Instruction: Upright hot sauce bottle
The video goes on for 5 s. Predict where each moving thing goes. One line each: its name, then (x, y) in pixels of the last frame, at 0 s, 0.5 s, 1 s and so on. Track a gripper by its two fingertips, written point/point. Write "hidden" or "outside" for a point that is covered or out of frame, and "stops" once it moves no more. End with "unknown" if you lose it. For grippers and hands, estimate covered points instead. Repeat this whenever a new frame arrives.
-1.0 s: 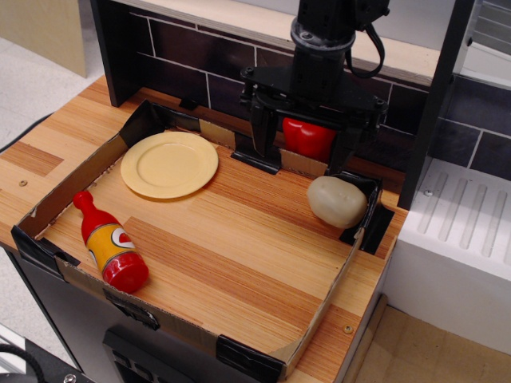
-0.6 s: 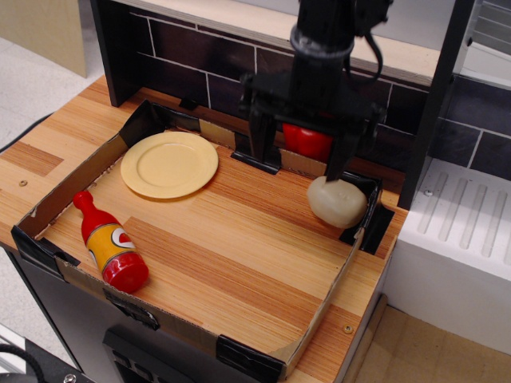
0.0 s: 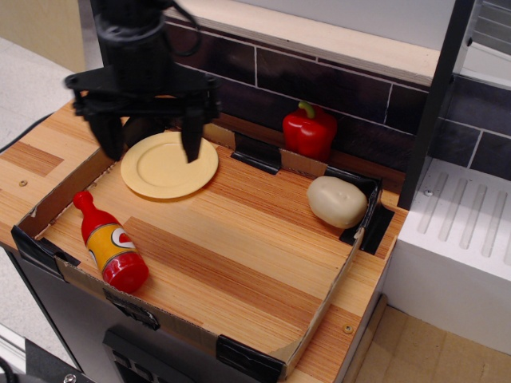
red hot sauce bottle: (110, 244) (110, 244) (110, 244) (110, 244) (112, 243) (127, 231) (162, 210) (213, 190) (242, 145) (252, 138) (249, 152)
black robot gripper: (115, 159)/(192, 160) (54, 192)/(125, 177) (51, 206)/(118, 189) (70, 226)/(128, 208) (81, 220)/(115, 211) (105, 193)/(136, 191) (143, 166)/(173, 166) (193, 143)/(221, 143) (223, 99)/(250, 97) (233, 91)/(261, 88) (234, 108)/(263, 107)

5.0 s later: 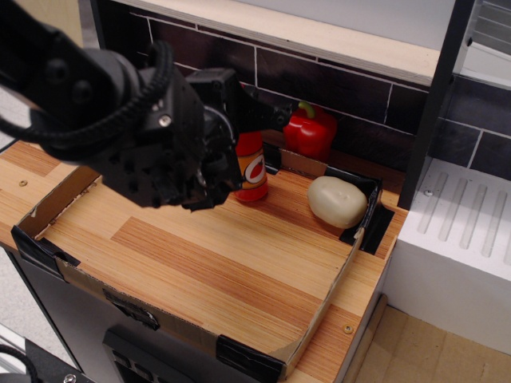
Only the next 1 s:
black robot gripper: (234, 108)/(263, 107) (225, 111)/(270, 111) (209, 86)/(276, 88)

